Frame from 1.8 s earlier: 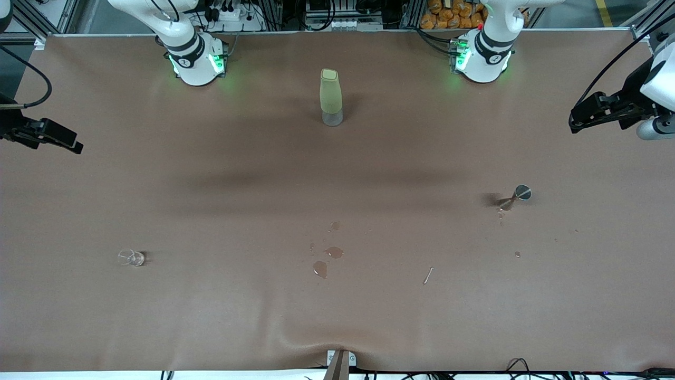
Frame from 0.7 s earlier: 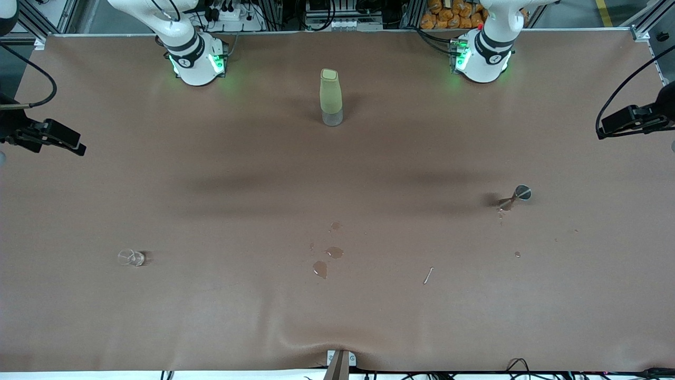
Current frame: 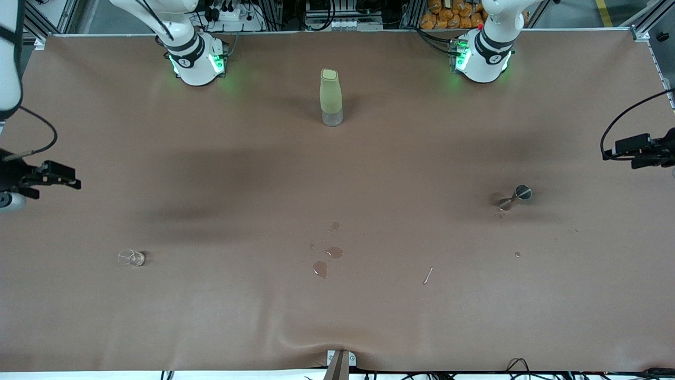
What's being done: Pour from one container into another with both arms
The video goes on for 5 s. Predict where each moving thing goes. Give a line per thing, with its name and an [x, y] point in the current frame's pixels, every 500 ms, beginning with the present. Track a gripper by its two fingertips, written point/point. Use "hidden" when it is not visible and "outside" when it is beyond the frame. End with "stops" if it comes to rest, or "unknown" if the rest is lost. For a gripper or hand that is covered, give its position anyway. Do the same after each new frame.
robot's left gripper: [604, 158]/[630, 166] [593, 165]/[607, 181] [578, 164]/[586, 187] [547, 168]/[549, 195] [539, 171]/[541, 192] [527, 181]/[530, 198] [521, 191]/[524, 206] [517, 194]/[520, 208] [514, 194]/[516, 208] stops
robot's right gripper: [40, 196]/[78, 186] [49, 220]/[76, 205] [64, 235]/[85, 215] [77, 246]/[96, 221] [91, 255]/[108, 228] [104, 256]/[121, 231] [116, 262]/[135, 238] [114, 268]/[136, 246] [123, 273]/[144, 251] [129, 276]/[150, 253] [140, 271]/[148, 263]

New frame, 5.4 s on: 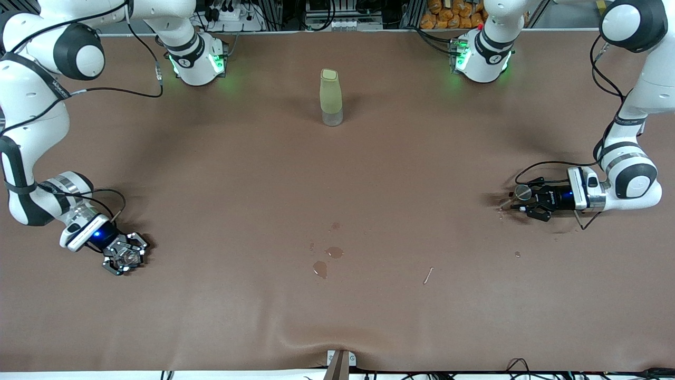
small clear glass: [130, 257] [139, 264] [170, 274] [182, 283] [194, 286] [216, 276] [242, 260] [250, 248] [268, 238] [280, 233] [287, 231]
metal jigger: [515, 197] [515, 197] [512, 200] [491, 206] [437, 237] [378, 256] [340, 262] [321, 260] [308, 255] [300, 251] [296, 247]
robot's left gripper: [510, 195]/[511, 207] [509, 197]/[510, 207] [508, 199]/[509, 205] [485, 203]/[486, 209] [430, 236]/[432, 243] [367, 260]/[370, 267] [335, 266]/[338, 273] [314, 262]/[318, 269] [304, 257]/[307, 264] [295, 251]/[298, 258] [292, 249]/[295, 256]
robot's right gripper: [143, 270]/[145, 267] [153, 280]/[156, 276] [189, 287]/[191, 283] [201, 294]/[203, 290] [216, 297]/[218, 292] [244, 284]/[245, 279] [273, 263]/[274, 259] [277, 248]/[279, 244] [294, 238]/[296, 234] [306, 229]/[308, 226] [307, 226]/[309, 223]

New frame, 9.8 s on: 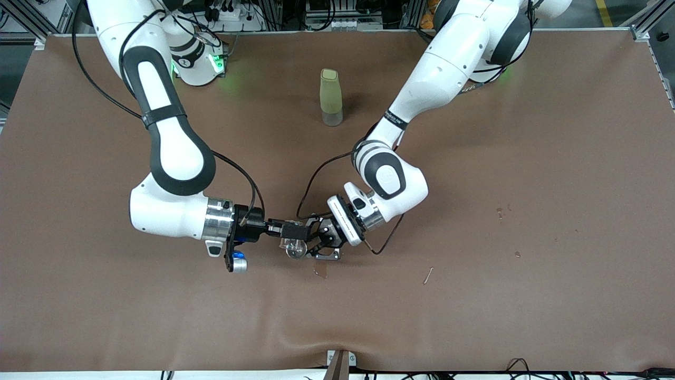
small clear glass: [292, 242] [275, 249] [226, 268] [192, 270] [178, 266] [170, 260] [159, 257] [149, 254] stops
metal jigger: [296, 250] [317, 266] [366, 285] [420, 268] [475, 234] [513, 218] [518, 207] [513, 193] [512, 187] stops
robot's left gripper: [293, 251]/[296, 257] [313, 267]/[317, 274] [358, 287]/[362, 293] [413, 272]/[416, 280] [466, 229]/[467, 236] [514, 213]/[515, 220] [504, 205]/[505, 212] [502, 190]/[502, 197] [506, 184]/[506, 191] [516, 175]/[516, 201] [583, 179]/[585, 208]
robot's right gripper: [317, 232]/[318, 233] [298, 244]/[300, 243] [253, 265]/[254, 262] [215, 273]/[217, 270] [199, 268]/[199, 265] [191, 266]/[192, 262] [171, 265]/[173, 262] [161, 265]/[166, 256] [143, 273]/[157, 247] [134, 275]/[144, 248] [125, 271]/[131, 248]

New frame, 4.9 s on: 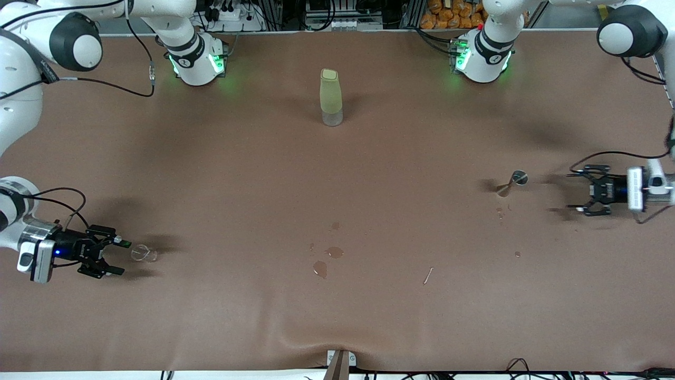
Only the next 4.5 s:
robot's left gripper: [568, 177]/[569, 205] [610, 188]/[618, 215] [596, 187]/[620, 205] [555, 188]/[585, 197] [522, 178]/[555, 180] [520, 157]/[555, 157] [532, 139]/[570, 132] [537, 133]/[577, 127] [557, 141]/[600, 133] [575, 147]/[617, 137]
robot's right gripper: [124, 272]/[130, 247] [111, 270]/[124, 249] [68, 249]/[94, 231] [58, 190]/[93, 181] [58, 153]/[98, 148] [39, 149]/[82, 145] [26, 147]/[70, 148] stops

